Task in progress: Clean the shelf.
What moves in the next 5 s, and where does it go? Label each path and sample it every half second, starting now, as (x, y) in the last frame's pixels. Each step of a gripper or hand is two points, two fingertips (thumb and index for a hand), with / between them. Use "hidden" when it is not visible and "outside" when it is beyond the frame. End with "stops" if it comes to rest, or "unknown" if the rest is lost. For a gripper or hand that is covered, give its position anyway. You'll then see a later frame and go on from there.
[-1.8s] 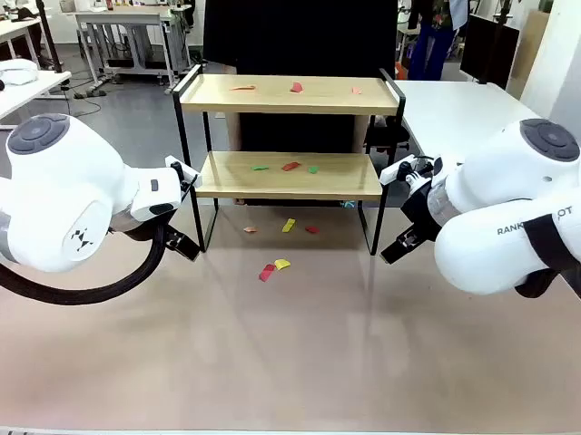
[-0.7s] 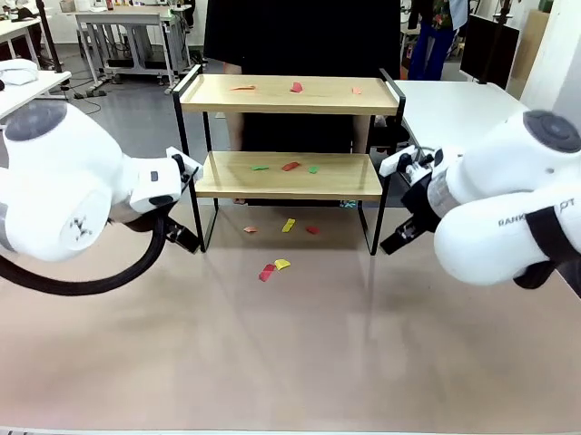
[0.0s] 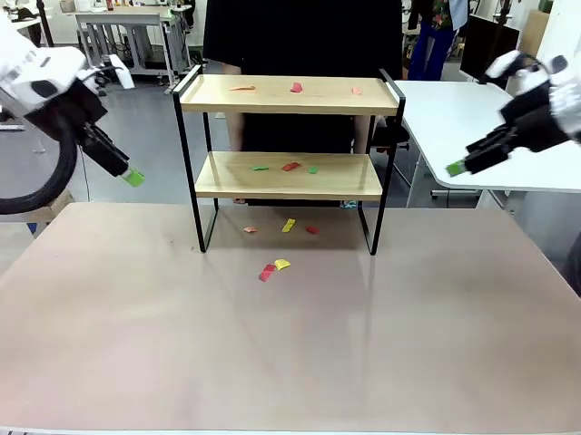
turquoise microfiber duster: (350, 198) (350, 198) (350, 198) (350, 198) (350, 198) (350, 198) (350, 198) (350, 198) (350, 198) (364, 172) (398, 137)
hand on the right: (348, 188)/(352, 199) (348, 188)/(352, 199) (348, 188)/(352, 199) (348, 188)/(352, 199) (348, 188)/(352, 199) (348, 188)/(352, 199) (348, 188)/(352, 199) (348, 188)/(352, 199) (348, 188)/(352, 199) (362, 170)/(370, 179) (403, 135)/(409, 153)
robot's left gripper: (138, 182)/(127, 161) (129, 185)/(132, 165) (131, 180)/(133, 160) (138, 165)/(143, 151) (129, 165)/(139, 147) (128, 165)/(138, 146) (130, 162)/(138, 139) (112, 149)/(118, 126) stops
robot's right gripper: (470, 154)/(452, 171) (486, 164)/(478, 183) (488, 160)/(478, 180) (480, 152)/(477, 166) (490, 158)/(491, 171) (489, 160)/(490, 175) (488, 167)/(489, 182) (491, 161)/(493, 176) stops

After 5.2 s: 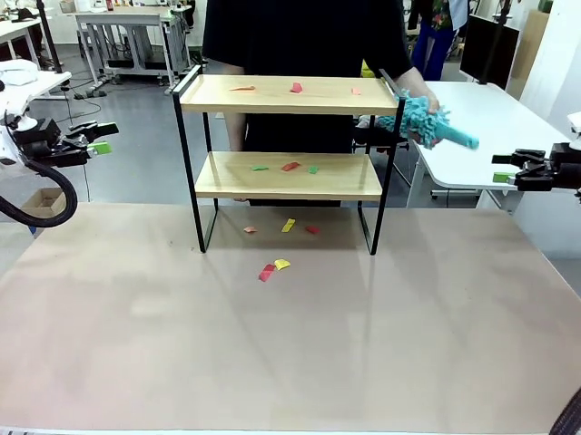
hand on the right: (432, 112)/(434, 143) (440, 122)/(442, 155) (442, 123)/(443, 156) (440, 121)/(441, 155) (435, 120)/(437, 153) (433, 119)/(436, 152) stops
robot's right gripper: (492, 161)/(494, 176) (492, 161)/(494, 176) (492, 161)/(494, 176) (493, 160)/(495, 175) (537, 122)/(538, 136) (558, 95)/(548, 102) (558, 100)/(539, 107) (562, 96)/(543, 103) (538, 102)/(510, 109) (496, 146)/(462, 155) (479, 158)/(443, 168)

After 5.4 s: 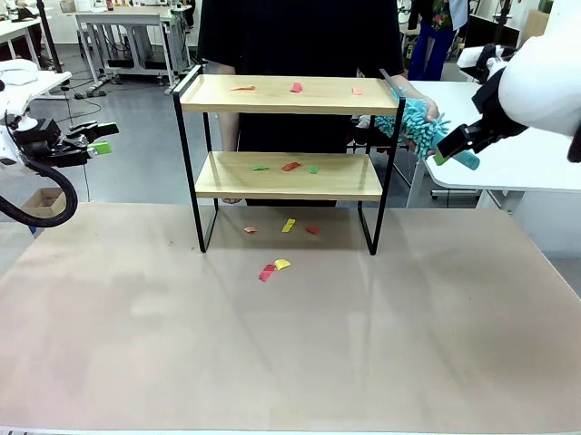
turquoise microfiber duster: (419, 128) (419, 128) (418, 128) (419, 137) (426, 137) (426, 138) (426, 138) (452, 136) (516, 131) (553, 159) (546, 212)
hand on the right: (430, 120)/(430, 154) (430, 120)/(430, 154) (430, 120)/(430, 154) (425, 123)/(429, 156) (457, 117)/(444, 163) (411, 168)/(405, 185) (372, 179)/(373, 192) (348, 186)/(352, 197) (347, 188)/(349, 199) stops
robot's right gripper: (472, 152)/(437, 161) (472, 154)/(449, 159) (463, 160)/(454, 162) (468, 160)/(462, 161) (473, 155)/(468, 156) (471, 159)/(466, 160) (471, 159)/(466, 160) (485, 155)/(480, 156) outside outside outside

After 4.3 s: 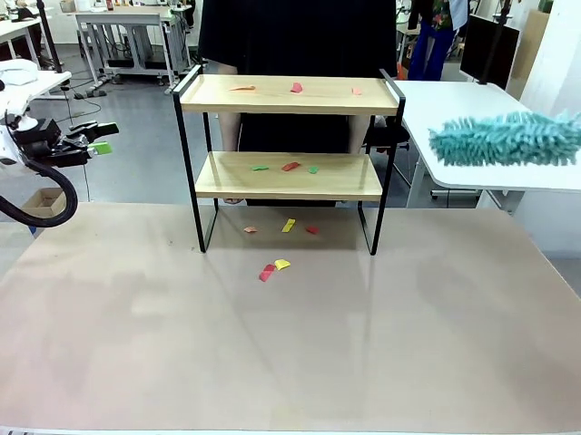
turquoise microfiber duster: (556, 138) (549, 191) (541, 244) (508, 262) (474, 280) (468, 284) (468, 284) (468, 284) (417, 265) (335, 243) (301, 242)
hand on the left: (243, 190)/(240, 200) (243, 190)/(240, 200) (243, 190)/(240, 200) (259, 191)/(255, 204) (274, 191)/(269, 207) (277, 196)/(271, 216) (278, 199)/(271, 216) (279, 202)/(271, 217) (277, 200)/(270, 214) (269, 193)/(263, 205) (244, 188)/(239, 196)
hand on the right: (347, 188)/(348, 200) (346, 188)/(346, 201) (345, 188)/(344, 201) (347, 188)/(348, 200) (350, 188)/(352, 199) (355, 188)/(358, 199) (357, 188)/(360, 199) (359, 188)/(362, 199) (345, 192)/(351, 205) (347, 190)/(352, 200) (347, 188)/(351, 198)
robot's right gripper: outside outside outside (576, 242)/outside (572, 245)/(578, 249) (573, 244)/(579, 249) (573, 244)/(579, 249) (573, 244)/(579, 249) (522, 241)/(525, 245) (419, 257)/(417, 260) (380, 267)/(376, 270)

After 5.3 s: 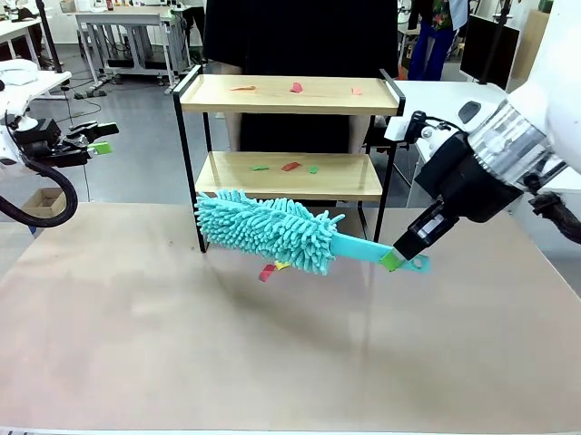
turquoise microfiber duster: (311, 239) (281, 251) (269, 257) (265, 252) (253, 243) (250, 243) (244, 235) (248, 228) (241, 226) (231, 231) (217, 241)
robot's right gripper: (389, 264)/(385, 266) (342, 283)/(336, 284) (317, 297)/(310, 298) (300, 293)/(293, 293) (281, 281)/(275, 280) (272, 285)/(265, 284) (264, 273)/(258, 271) (249, 268)/(242, 266) (245, 264)/(238, 262) (239, 270)/(233, 269) (214, 285)/(208, 284)

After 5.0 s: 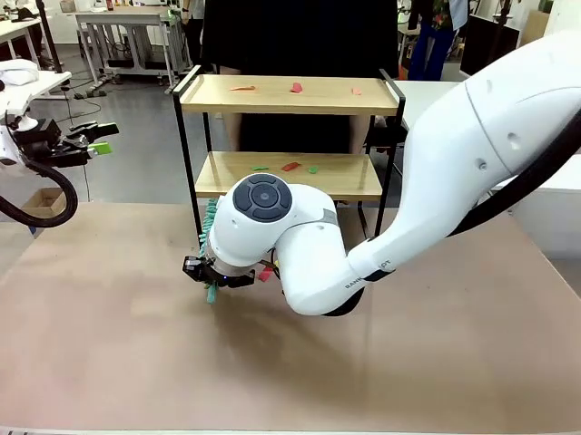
turquoise microfiber duster: (217, 241) (219, 240) (220, 239) (223, 238) (238, 239) (257, 241) (281, 243) (325, 245) (362, 246) (369, 244) (363, 233)
red paper strip: (267, 272) (267, 272) (267, 272) (267, 272) hidden hidden hidden hidden hidden hidden (383, 285)
robot's right gripper: (214, 285)/(208, 284) (217, 285)/(211, 284) (216, 285)/(210, 283) (222, 287)/(215, 285) (231, 289)/(224, 287) (253, 294)/(247, 292) (286, 298)/(280, 295) (331, 301)/(325, 299) (379, 303)/(373, 300) (380, 299)/(373, 297) (371, 283)/(364, 282)

